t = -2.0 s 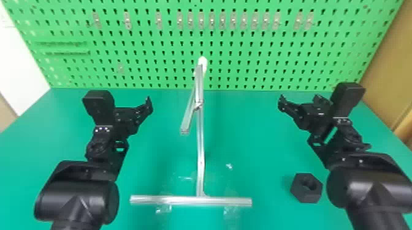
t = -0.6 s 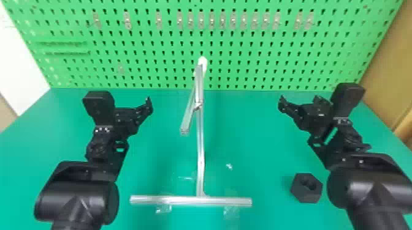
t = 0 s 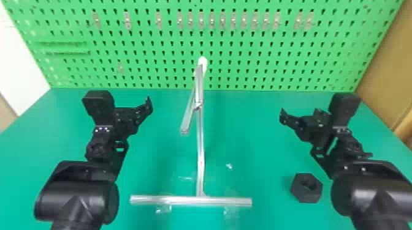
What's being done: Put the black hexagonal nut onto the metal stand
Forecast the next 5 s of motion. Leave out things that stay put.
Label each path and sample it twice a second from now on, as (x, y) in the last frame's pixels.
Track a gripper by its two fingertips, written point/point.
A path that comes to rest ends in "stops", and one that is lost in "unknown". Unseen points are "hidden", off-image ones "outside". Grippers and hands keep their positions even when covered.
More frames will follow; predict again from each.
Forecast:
black hexagonal nut: (306, 188) (306, 188) (306, 188) (306, 188) (306, 188) (306, 188) (304, 189) (304, 189) (306, 188) (307, 182) (308, 164)
robot's right gripper: (283, 107)/(314, 107) (289, 132)/(319, 130) (297, 150)/(327, 148) (302, 169)/(331, 168) (304, 176)/(333, 175) (306, 180)/(334, 180) (307, 182)/(334, 181) (307, 182)/(328, 182) (310, 182)/(319, 182) (310, 182)/(318, 181) (314, 157)/(321, 156)

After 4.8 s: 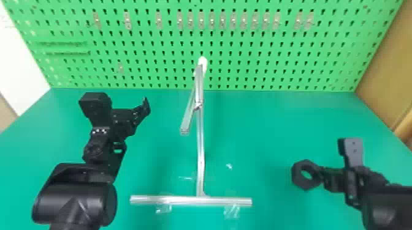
black hexagonal nut: (307, 175) (308, 147) (305, 115) (297, 81) (265, 55) (229, 47) (214, 49) (213, 48) (207, 49) (205, 57) (205, 57)
robot's right gripper: (313, 169)/(319, 169) (314, 141)/(321, 140) (311, 107)/(318, 106) (305, 72)/(311, 70) (269, 38)/(275, 36) (231, 35)/(237, 32) (215, 40)/(220, 37) (216, 36)/(221, 33) (208, 39)/(213, 37) (207, 47)/(212, 44) (207, 47)/(212, 45)

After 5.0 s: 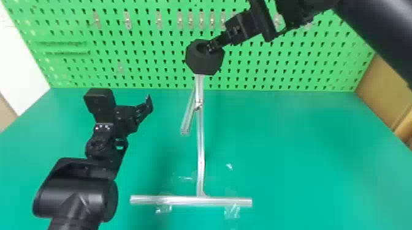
black hexagonal nut: (205, 57) (202, 56) (200, 55) (198, 59) (197, 65) (196, 69) (198, 80) (201, 94) stops
robot's right gripper: (207, 47)/(212, 45) (204, 47)/(209, 46) (202, 44)/(207, 42) (201, 51)/(206, 49) (199, 55)/(204, 53) (198, 59)/(203, 58) (198, 59)/(205, 57) (194, 60)/(213, 53) (194, 59)/(217, 52) (211, 21)/(234, 20) (241, 19)/(263, 21)

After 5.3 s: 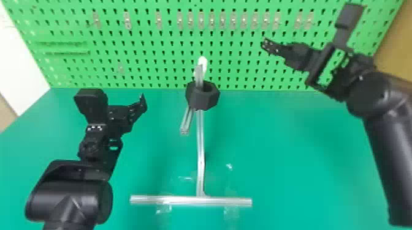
robot's right gripper: (263, 39)/(284, 44) (282, 68)/(310, 72) (288, 78)/(322, 78) (289, 83)/(325, 83) (287, 93)/(322, 94) stops

